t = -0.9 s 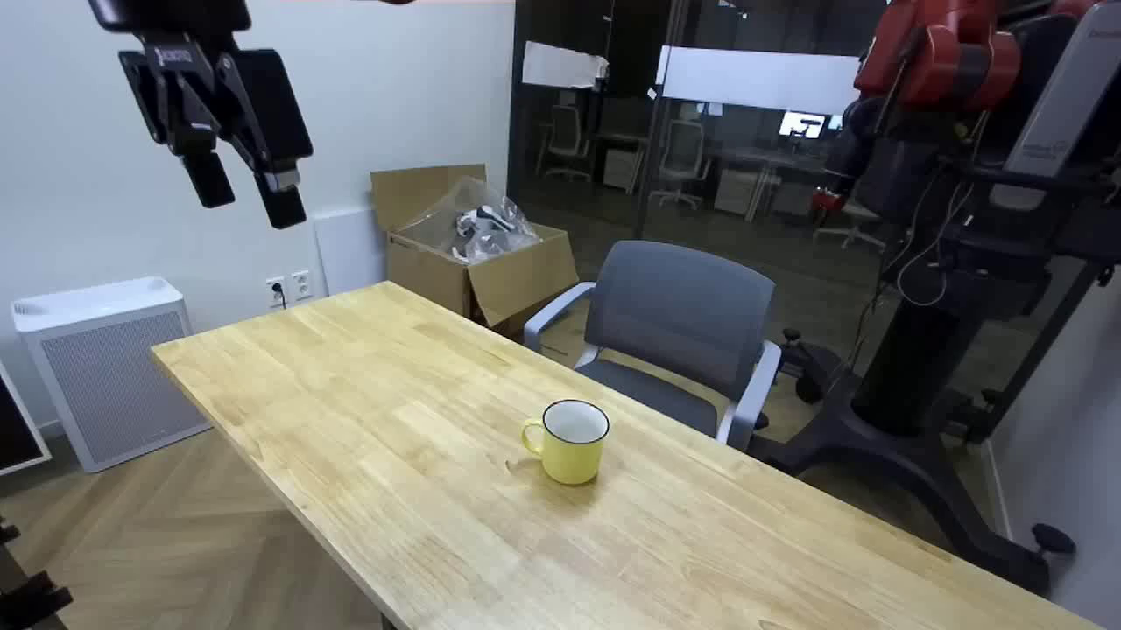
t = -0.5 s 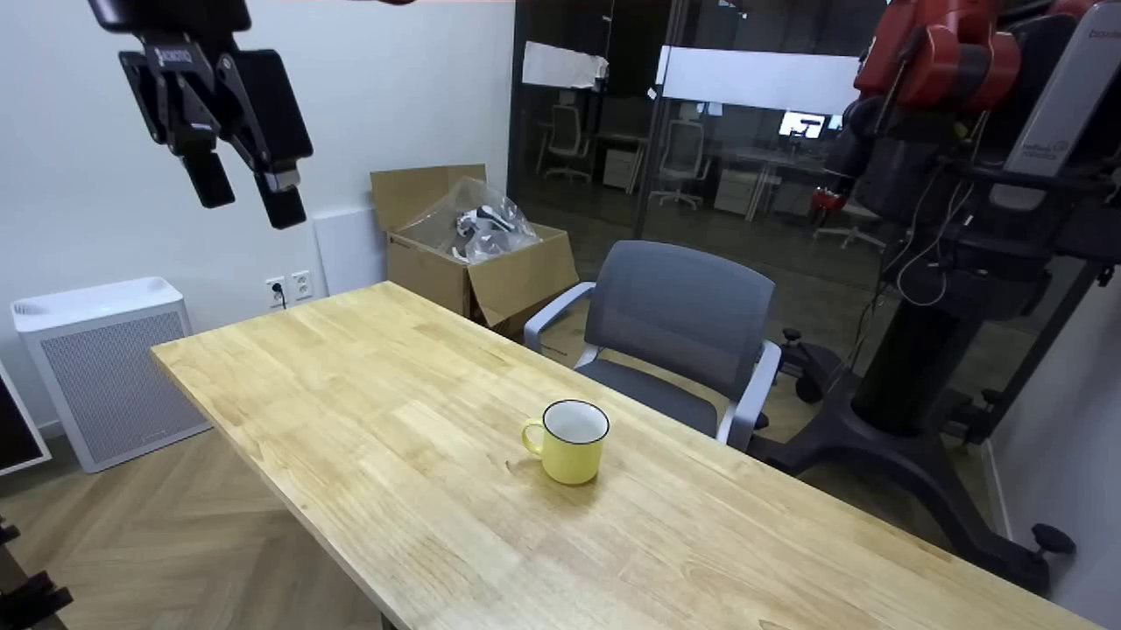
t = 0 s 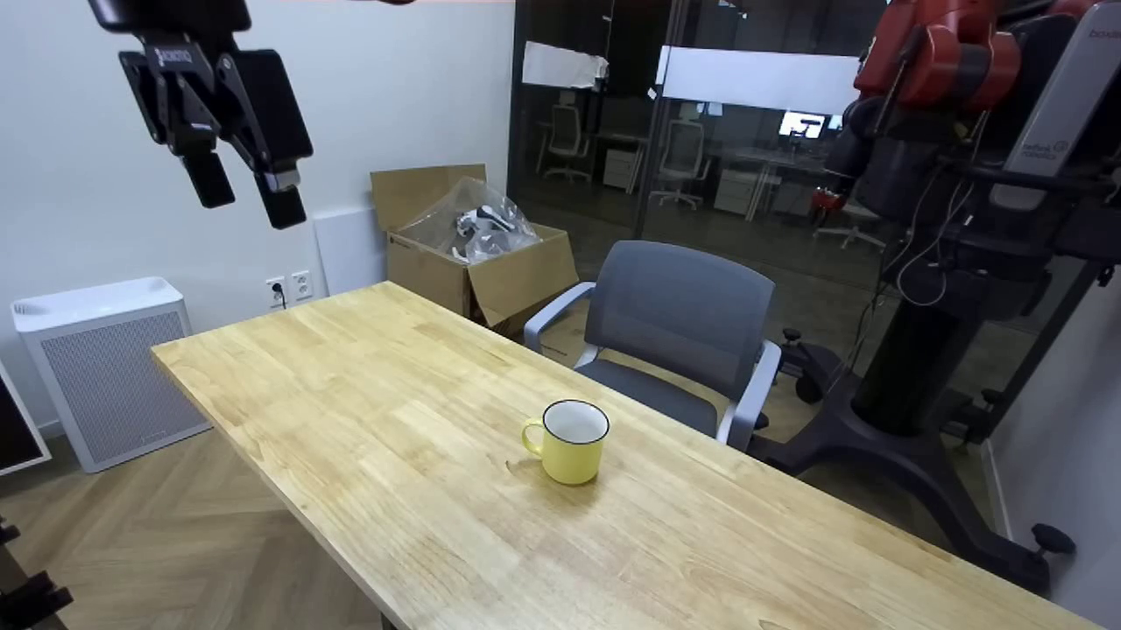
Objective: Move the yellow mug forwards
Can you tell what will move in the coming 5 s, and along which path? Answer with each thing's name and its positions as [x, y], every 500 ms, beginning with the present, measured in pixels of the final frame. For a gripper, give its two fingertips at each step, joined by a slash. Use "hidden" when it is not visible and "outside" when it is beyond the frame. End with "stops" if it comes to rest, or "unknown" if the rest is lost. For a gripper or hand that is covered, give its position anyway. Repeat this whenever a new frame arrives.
black two-finger gripper: [217, 203]/[287, 224] [277, 221]/[343, 249] [371, 282]/[431, 323] [466, 331]/[515, 382] [563, 358]/[588, 409] [611, 401]/[621, 451] [599, 399]/[613, 448] [559, 402]/[574, 449] [571, 416]/[587, 466] [569, 424]/[584, 473] [572, 437]/[586, 486]

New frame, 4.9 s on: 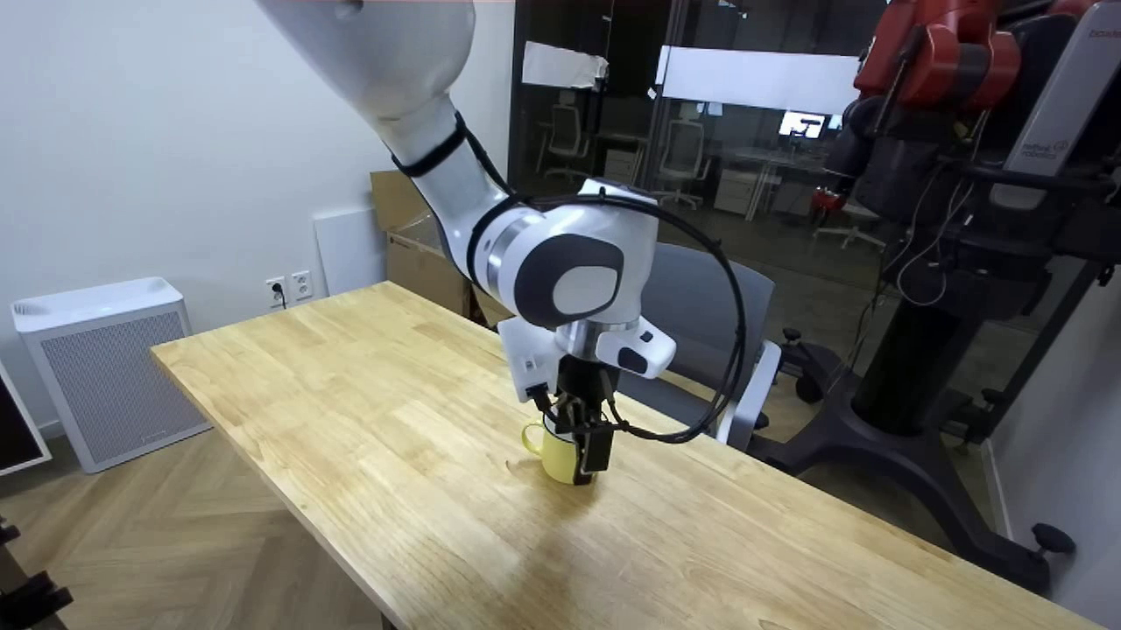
yellow mug: [569, 441] [569, 441] [572, 440] [588, 434] [588, 436] [587, 438] [574, 444] [542, 457] [509, 469] [491, 479] [489, 484]
black two-finger gripper: [567, 434]/[582, 483] [584, 445]/[600, 493] [591, 449]/[602, 481] [594, 453]/[597, 464] [593, 455]/[597, 466] [592, 457]/[596, 468] [578, 464]/[581, 474] [543, 478]/[545, 488] [507, 491]/[508, 502] [486, 498]/[484, 521] [479, 497]/[475, 545]

